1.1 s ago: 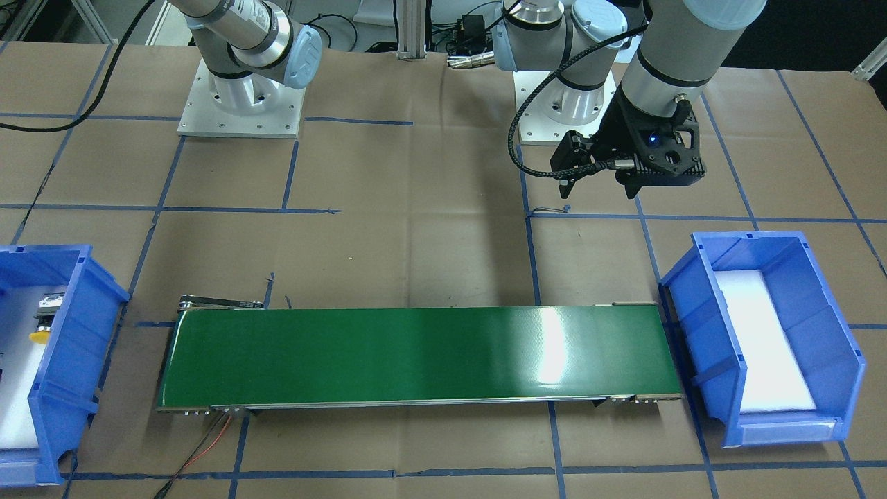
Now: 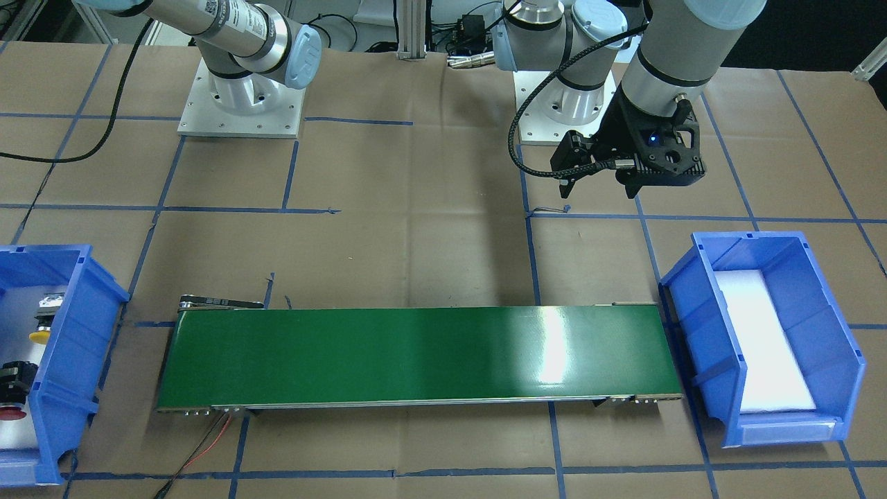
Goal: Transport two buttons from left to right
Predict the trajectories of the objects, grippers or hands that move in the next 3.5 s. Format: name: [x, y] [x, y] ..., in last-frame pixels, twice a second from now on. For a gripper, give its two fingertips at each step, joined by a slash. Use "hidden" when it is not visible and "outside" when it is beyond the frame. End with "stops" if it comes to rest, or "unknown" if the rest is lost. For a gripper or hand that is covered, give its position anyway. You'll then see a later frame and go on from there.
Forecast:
robot's right gripper: [35, 392]/[5, 398] [27, 388]/outside outside [57, 289]/outside [193, 207]/[120, 200] [226, 165]/[156, 159] [241, 171]/[172, 166] [242, 173]/[173, 169]

